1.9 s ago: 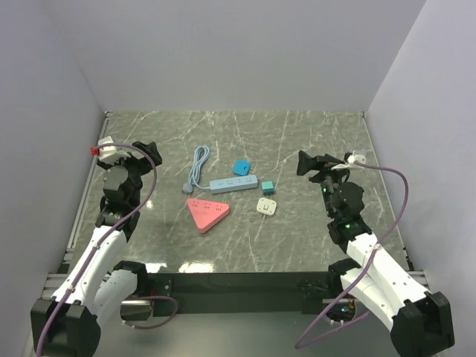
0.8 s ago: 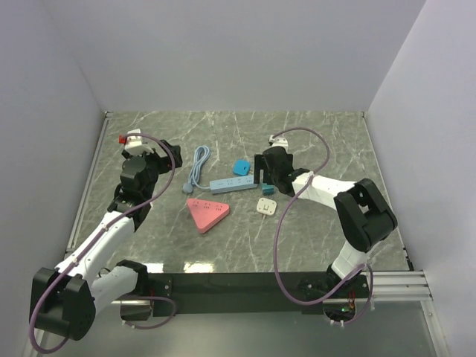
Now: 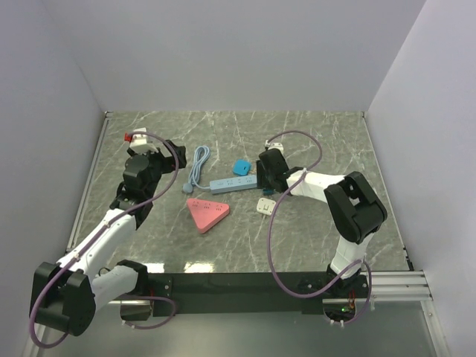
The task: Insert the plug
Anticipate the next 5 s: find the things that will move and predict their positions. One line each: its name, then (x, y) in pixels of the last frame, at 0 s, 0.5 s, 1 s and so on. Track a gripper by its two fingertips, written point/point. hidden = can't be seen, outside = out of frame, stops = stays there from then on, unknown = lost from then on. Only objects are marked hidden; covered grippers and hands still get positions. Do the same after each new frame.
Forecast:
teal cube plug: (268, 188) (265, 181) (254, 162) (243, 160) (237, 163) (239, 167) (242, 179) (243, 189) (243, 191) (242, 189) (239, 179)
robot's left gripper: (160, 151)/(184, 147) (170, 150)/(194, 150) (213, 160)/(234, 172) (225, 155)/(245, 166) (231, 160)/(247, 168) (239, 165)/(244, 168) (244, 180)/(246, 185) (244, 190)/(244, 196) (243, 194)/(244, 200) (243, 190)/(244, 198) (222, 174)/(233, 187)
robot's right gripper: (261, 182)/(274, 181) (260, 179)/(270, 178) (249, 155)/(258, 155) (239, 154)/(247, 155) (234, 156)/(242, 156) (235, 156)/(245, 156) (247, 174)/(255, 159) (247, 195)/(248, 179) (242, 197)/(242, 189) (243, 194)/(242, 188) (249, 177)/(251, 171)

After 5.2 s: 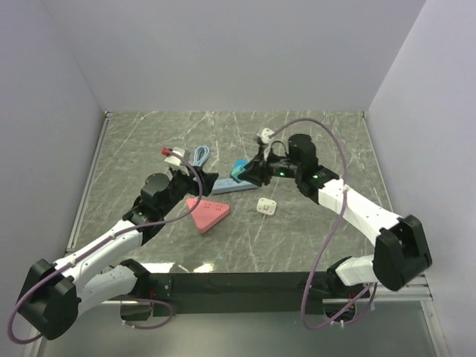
teal cube plug: (237, 174) (216, 183) (210, 194) (217, 197) (219, 198) (219, 202) (219, 202) (219, 202) (219, 202) (220, 204) (216, 207)
robot's left gripper: (201, 168)/(217, 173) (167, 181)/(187, 174) (167, 185)/(187, 178) (171, 187)/(190, 180) (171, 187)/(191, 181) (172, 188)/(191, 182) (173, 188)/(192, 182) stops
robot's right gripper: (238, 175)/(240, 170) (215, 186)/(217, 181) (209, 197)/(211, 192) (216, 199)/(219, 193) (220, 201)/(223, 196) (218, 205)/(221, 200) (217, 204)/(220, 199) (218, 204)/(220, 199) (218, 205)/(220, 200) (218, 207)/(221, 202) (215, 210)/(218, 204)

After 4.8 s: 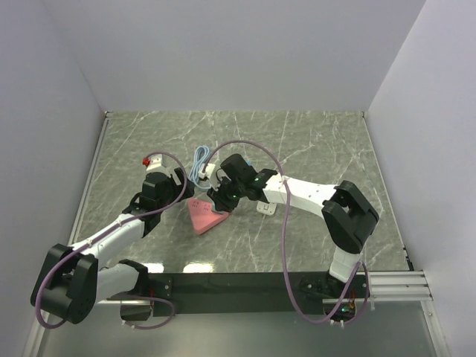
teal cube plug: (217, 206) (213, 208) (211, 210) (209, 210) (208, 210) (212, 209) (221, 206) (222, 206) (227, 205) stops
pink triangular power strip: (205, 214) (202, 216) (200, 217) (199, 217) (197, 215) (199, 211) (209, 206) (211, 205) (216, 204) stops
robot's left gripper: (174, 189)/(193, 184) (183, 196)/(200, 192) (188, 200)/(206, 196) (188, 201)/(205, 196) (185, 201)/(203, 195) (181, 200)/(202, 193) (183, 207)/(204, 200) (194, 212)/(207, 207) (199, 209)/(208, 205) (194, 212)/(211, 206) (186, 202)/(206, 197)
robot's right gripper: (216, 209)/(219, 203) (213, 211)/(216, 205) (210, 212)/(213, 206) (208, 214)/(211, 208) (207, 213)/(211, 208) (211, 209)/(215, 205) (220, 207)/(225, 203) (221, 206)/(226, 203) (227, 214)/(245, 205) (246, 200)/(267, 193) (258, 205)/(279, 205)

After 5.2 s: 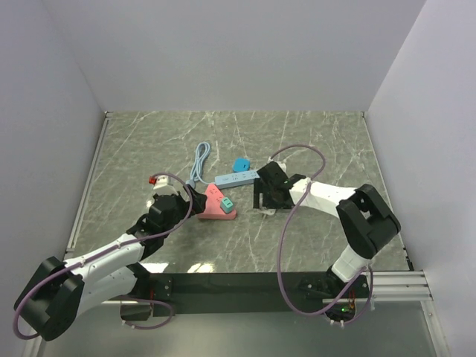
white square plug: (266, 207) (262, 201) (249, 184) (234, 170) (225, 179) (224, 179) (225, 179) (233, 182) (232, 191) stops
robot's left gripper: (185, 201)/(205, 196) (186, 200)/(206, 197) (208, 195)/(226, 201) (218, 186)/(236, 193) (218, 178)/(236, 182) (224, 178)/(231, 179) (227, 179)/(230, 180) (233, 183)/(235, 185) (238, 198)/(239, 201) (238, 200)/(239, 203) (233, 189)/(240, 207)
robot's right gripper: (258, 206)/(278, 206) (258, 201)/(275, 203) (240, 176)/(257, 178) (228, 166)/(243, 168) (220, 172)/(235, 173) (218, 175)/(233, 175) (219, 175)/(234, 175) (237, 160)/(251, 151) (240, 196)/(242, 181) (238, 200)/(237, 197) (238, 195)/(238, 191)

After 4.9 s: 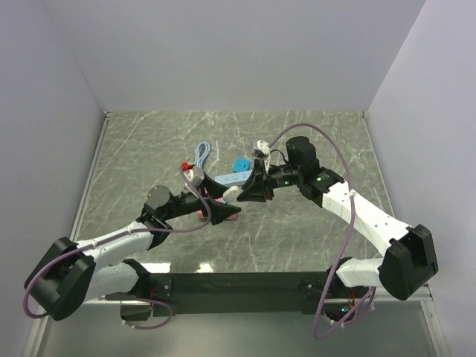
white square plug: (232, 194) (242, 167) (229, 160) (215, 174) (217, 181) (217, 184) (216, 185) stops
robot's left gripper: (235, 191)/(240, 208) (204, 172)/(221, 183) (183, 189)/(202, 186) (187, 205)/(200, 201) (192, 206)/(202, 203) (194, 206)/(204, 204) (197, 206)/(205, 204) stops
robot's right gripper: (237, 197)/(237, 194) (246, 170)/(248, 168) (229, 160)/(232, 159) (214, 172)/(217, 171) (214, 180)/(217, 179) (215, 182)/(219, 181) (214, 184)/(217, 183) (213, 185)/(216, 183) stops

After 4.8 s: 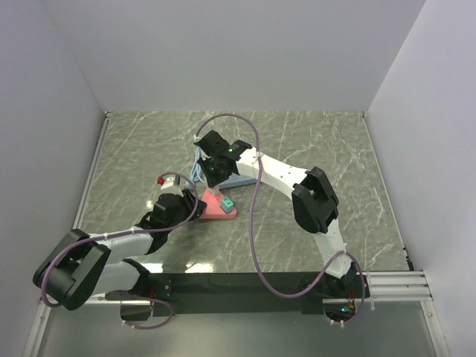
robot's left gripper: (198, 205)/(205, 203) (199, 204)/(206, 203) (199, 204)/(206, 202) (199, 203)/(206, 202) (200, 203)/(206, 202) (200, 203)/(206, 201) (200, 203)/(206, 201) (198, 203)/(204, 202) (181, 198)/(202, 192) (180, 176)/(203, 170) (180, 177)/(203, 171)
robot's right gripper: (210, 186)/(213, 184) (210, 186)/(213, 185) (210, 186)/(213, 185) (210, 187)/(213, 185) (210, 187)/(213, 186) (210, 190)/(213, 188) (210, 189)/(213, 187) (208, 188)/(227, 178) (239, 151)/(260, 147) (236, 150)/(256, 147) (229, 161)/(248, 156)

